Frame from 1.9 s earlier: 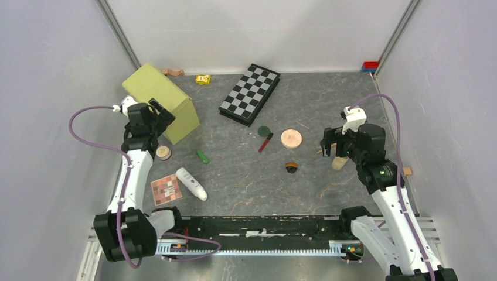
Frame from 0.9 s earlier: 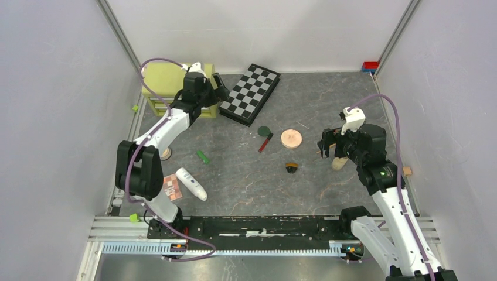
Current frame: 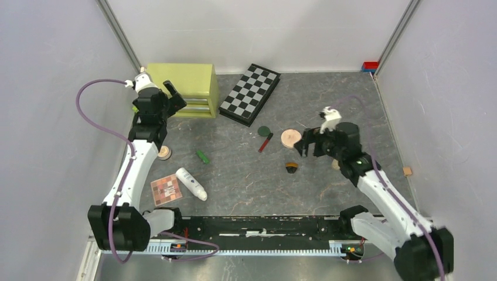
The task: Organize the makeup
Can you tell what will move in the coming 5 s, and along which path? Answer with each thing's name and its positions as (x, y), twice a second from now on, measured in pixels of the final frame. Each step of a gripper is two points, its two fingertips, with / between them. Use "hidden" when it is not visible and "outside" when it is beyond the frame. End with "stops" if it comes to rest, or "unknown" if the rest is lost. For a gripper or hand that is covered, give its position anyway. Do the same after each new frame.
yellow-green drawer box: (181, 91) (181, 91) (181, 91) (181, 91) (181, 91) (182, 91) (191, 91) (207, 90) (234, 89) (261, 96) (270, 108)
folded chessboard: (249, 95) (249, 95) (249, 95) (249, 95) (249, 95) (250, 95) (254, 95) (263, 95) (285, 93) (305, 93) (316, 92)
dark green disc: (264, 131) (264, 131) (264, 131) (264, 131) (264, 131) (264, 131) (264, 131) (264, 131) (264, 131) (264, 132) (263, 142)
robot's left gripper: (160, 107)/(179, 95) (147, 110)/(163, 96) (136, 102)/(149, 89) (133, 95)/(145, 82) (135, 88)/(147, 76) (148, 85)/(159, 75) (158, 88)/(171, 79) (179, 89)/(193, 82) (202, 85)/(218, 81) (244, 94)/(261, 95) (238, 106)/(255, 108)
robot's right gripper: (295, 145)/(312, 140) (255, 125)/(271, 117) (250, 123)/(266, 115) (240, 106)/(257, 100) (231, 92)/(247, 87) (219, 84)/(233, 83) (218, 82)/(232, 81) (229, 79)/(243, 79) (249, 81)/(263, 80) (289, 83)/(306, 84) (285, 99)/(302, 99)

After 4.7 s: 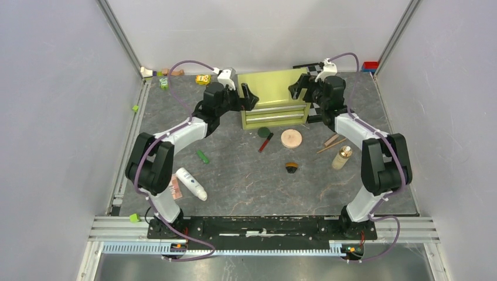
yellow-green drawer box: (274, 99) (265, 117) (258, 122) (254, 110) stops
round peach powder puff: (291, 138) (291, 150) (290, 158) stops
dark green disc: (263, 132) (263, 150) (262, 161) stops
red lip gloss with black cap: (266, 143) (269, 153) (272, 160) stops
robot's left gripper: (243, 98)/(260, 99) (234, 118)/(252, 121) (226, 134)/(245, 136) (219, 112)/(238, 111) (216, 103)/(236, 105) (230, 80)/(250, 85) (221, 78)/(240, 82) (224, 82)/(242, 87) (225, 84)/(243, 89) stops
robot's right gripper: (289, 89)/(306, 89) (281, 109)/(299, 109) (270, 111)/(287, 108) (261, 88)/(279, 86) (289, 99)/(308, 98) (277, 129)/(290, 131) (265, 120)/(270, 124) (265, 116)/(267, 121) (264, 115)/(266, 120) (260, 114)/(262, 118) (259, 113)/(259, 117)

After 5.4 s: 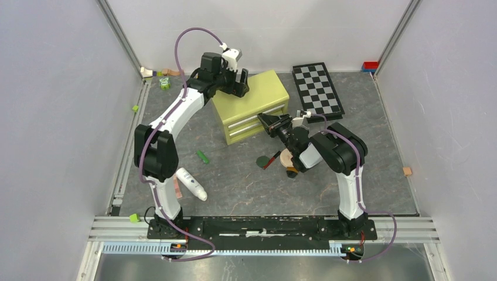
robot's right gripper: (260, 114)/(260, 115) (264, 122)/(264, 123) (270, 128)/(272, 133) (267, 123)/(276, 126) (270, 118)/(281, 116) (269, 106)/(275, 104) (264, 116)/(268, 114) (269, 121)/(274, 117) (269, 121)/(274, 117) (263, 123)/(268, 120) (267, 125)/(271, 121)

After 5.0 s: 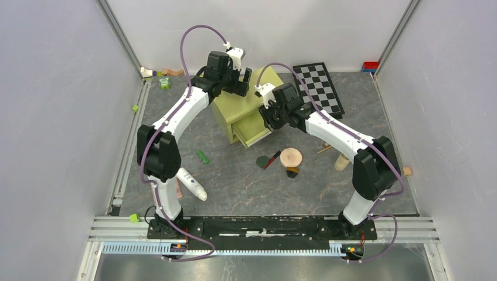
robot's left gripper: (229, 82)/(248, 89) (230, 82)/(248, 88) (230, 81)/(249, 88) (230, 81)/(248, 88) (230, 81)/(248, 88) (230, 81)/(249, 88) (230, 81)/(249, 88) (230, 81)/(249, 88) (230, 81)/(249, 88) (228, 81)/(248, 87) (206, 77)/(229, 80)
robot's right gripper: (267, 125)/(272, 121) (278, 111)/(284, 108) (282, 114)/(288, 111) (283, 114)/(290, 111) (291, 97)/(302, 93) (286, 110)/(293, 107) (285, 113)/(289, 111) (287, 112)/(293, 109) (294, 107)/(304, 103) (307, 137)/(320, 134) (308, 138)/(322, 136)

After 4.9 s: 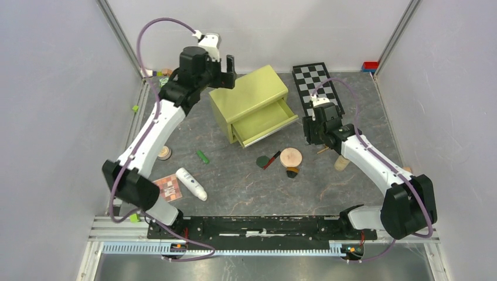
round peach powder puff: (290, 158) (290, 158) (290, 158) (290, 158) (291, 157) (302, 151) (303, 129) (288, 119) (276, 113) stops
robot's left gripper: (213, 72)/(236, 75) (195, 113)/(218, 116) (189, 117)/(212, 119) stops
robot's right gripper: (308, 138)/(322, 136) (303, 147)/(314, 146) (301, 154)/(310, 154) (298, 157)/(303, 157) (300, 156)/(300, 156) (311, 148)/(311, 148) (320, 116)/(320, 116) (299, 105)/(299, 105) (285, 109)/(285, 109) stops

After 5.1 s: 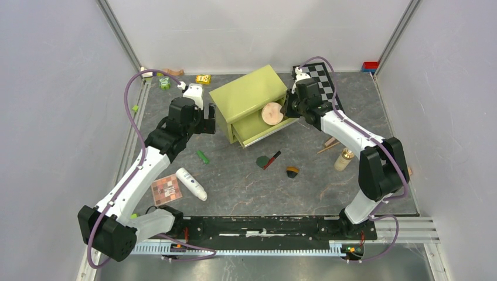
robot's left gripper: (190, 117)/(213, 120) (191, 118)/(214, 121) (191, 108)/(215, 111) (193, 110)/(216, 113) (193, 111)/(216, 114) (193, 113)/(216, 116) (193, 113)/(216, 116) (193, 115)/(216, 118) (194, 109)/(218, 112) (196, 89)/(220, 91) (197, 95)/(220, 97)
robot's right gripper: (282, 110)/(283, 110) (281, 110)/(286, 110) (276, 102)/(281, 101) (271, 106)/(274, 106) (270, 110)/(273, 110) (269, 112)/(273, 111) (269, 112)/(273, 111) (268, 112)/(272, 111) (274, 95)/(280, 94) (319, 114)/(330, 116) (338, 125)/(348, 128)

